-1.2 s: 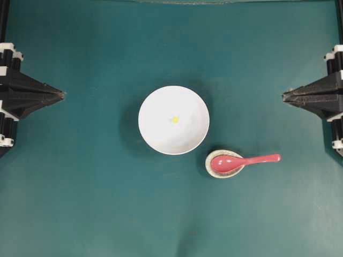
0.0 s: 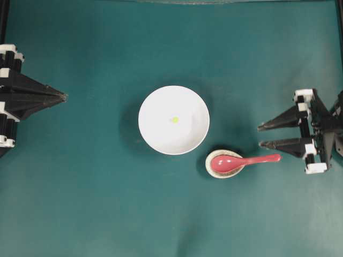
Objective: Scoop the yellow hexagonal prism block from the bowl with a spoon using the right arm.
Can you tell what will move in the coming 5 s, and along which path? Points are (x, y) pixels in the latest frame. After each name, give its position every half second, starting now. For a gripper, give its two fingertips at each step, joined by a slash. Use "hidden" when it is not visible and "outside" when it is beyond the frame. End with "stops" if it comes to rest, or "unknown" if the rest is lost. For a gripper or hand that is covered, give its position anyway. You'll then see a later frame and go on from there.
red spoon: (241, 162) (241, 162) (241, 162) (241, 162) (238, 161) (225, 147) (210, 121) (200, 117) (194, 118) (184, 114) (178, 109)
yellow hexagonal block: (175, 119) (175, 119) (175, 119) (175, 119) (175, 119) (175, 119) (175, 119) (175, 119) (174, 119) (162, 118) (163, 120)
robot's right gripper: (267, 152)/(262, 122) (263, 164)/(260, 136) (257, 174)/(254, 148) (256, 172)/(254, 151) (255, 168)/(254, 150) (237, 158)/(236, 139) (224, 124)/(226, 106) (212, 122)/(214, 105) (206, 120)/(208, 104) (194, 116)/(197, 100) (188, 113)/(191, 96)

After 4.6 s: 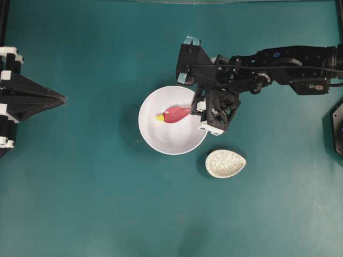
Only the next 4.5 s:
red spoon: (182, 112) (177, 109) (178, 108) (192, 118) (189, 121) (183, 124) (172, 116) (167, 113) (163, 96) (174, 79)
yellow hexagonal block: (160, 118) (164, 121) (167, 124) (167, 124) (166, 124) (162, 123) (155, 117) (151, 114) (146, 97) (160, 80)
robot's right gripper: (192, 115)/(195, 99) (186, 112)/(190, 96) (191, 111)/(195, 94) (205, 122)/(209, 105) (201, 125)/(205, 108) (193, 124)/(197, 108) (181, 118)/(185, 102) (177, 117)/(181, 100) (176, 104)/(180, 86) (202, 83)/(205, 62)

